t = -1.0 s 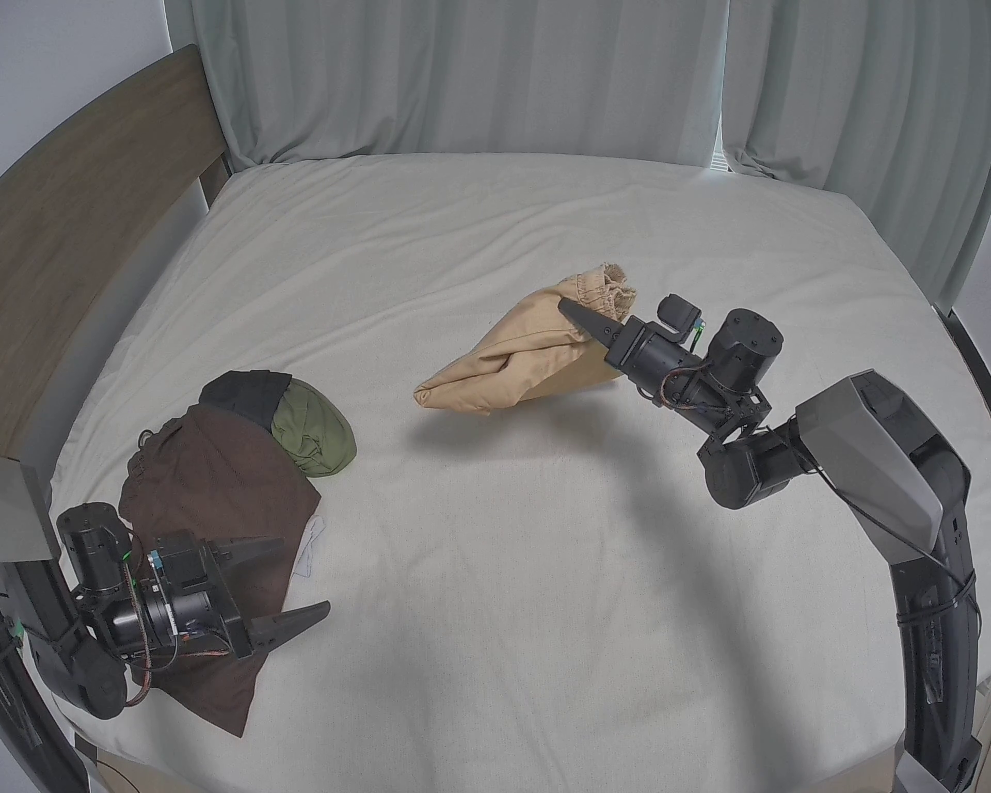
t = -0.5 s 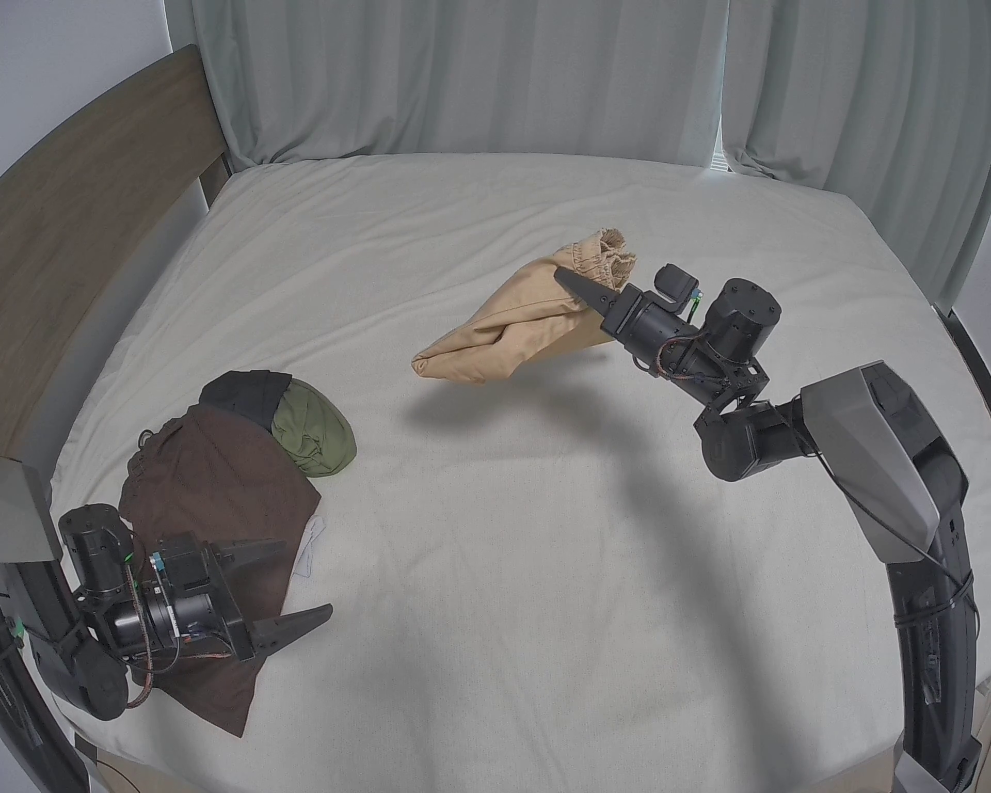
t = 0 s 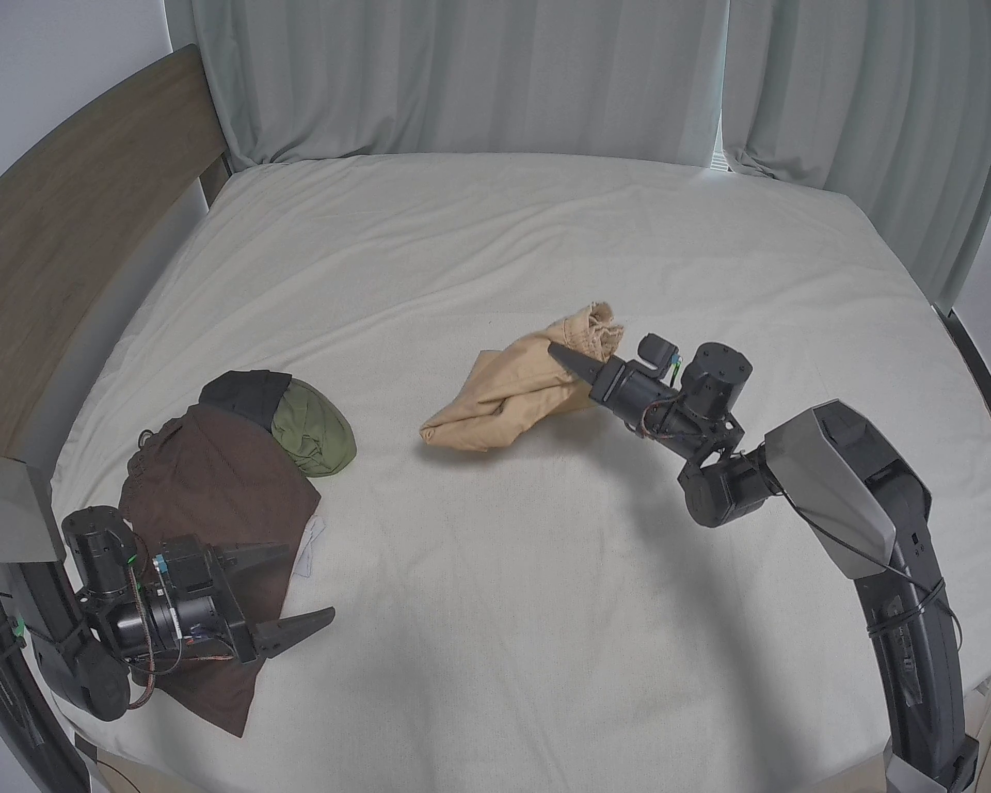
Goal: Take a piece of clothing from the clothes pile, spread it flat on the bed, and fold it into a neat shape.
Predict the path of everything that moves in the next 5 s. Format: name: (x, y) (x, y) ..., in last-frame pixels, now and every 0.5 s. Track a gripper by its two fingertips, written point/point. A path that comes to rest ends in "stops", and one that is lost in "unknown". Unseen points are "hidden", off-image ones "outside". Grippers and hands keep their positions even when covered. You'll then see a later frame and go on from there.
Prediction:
tan shorts: (522, 384) (531, 424) (533, 435) (536, 441) stops
robot's left gripper: (290, 549)/(331, 613) (290, 551)/(332, 616) (289, 550)/(331, 615) (289, 549)/(331, 615) (287, 546)/(329, 612) (287, 546)/(330, 611) (287, 547)/(330, 612) (287, 547)/(329, 612) (286, 544)/(329, 611) (294, 551)/(336, 626) (324, 585)/(362, 670)
robot's right gripper: (554, 348)/(559, 351) (579, 425)/(585, 426) (576, 469)/(583, 470) (571, 515)/(604, 515) (509, 541)/(547, 529) (528, 408)/(561, 412) (582, 427)/(612, 434) (582, 458)/(613, 463) (592, 445)/(624, 448) (632, 459)/(670, 447) (654, 516)/(694, 469)

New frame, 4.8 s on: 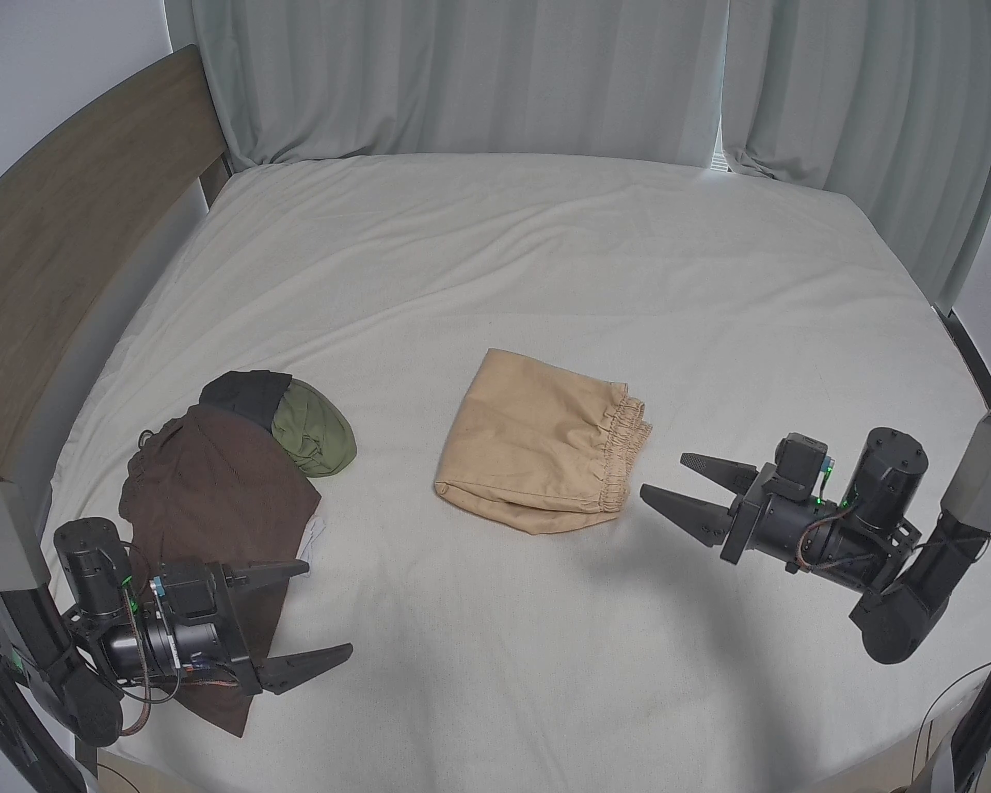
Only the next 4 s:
robot's left gripper: (308, 570)/(349, 650) (350, 604)/(381, 702) (368, 613)/(393, 737) (351, 605)/(380, 742) (238, 610)/(286, 768) (114, 676)/outside (78, 675)/(146, 731) (41, 665)/(109, 698) (41, 664)/(108, 698)
robot's right gripper: (644, 488)/(684, 457) (716, 540)/(753, 479) (872, 509)/(908, 451) (915, 633)/(956, 561) (923, 683)/(976, 603) (921, 672)/(980, 613) (941, 647)/(983, 622) (927, 662)/(980, 621) (930, 660)/(982, 630)

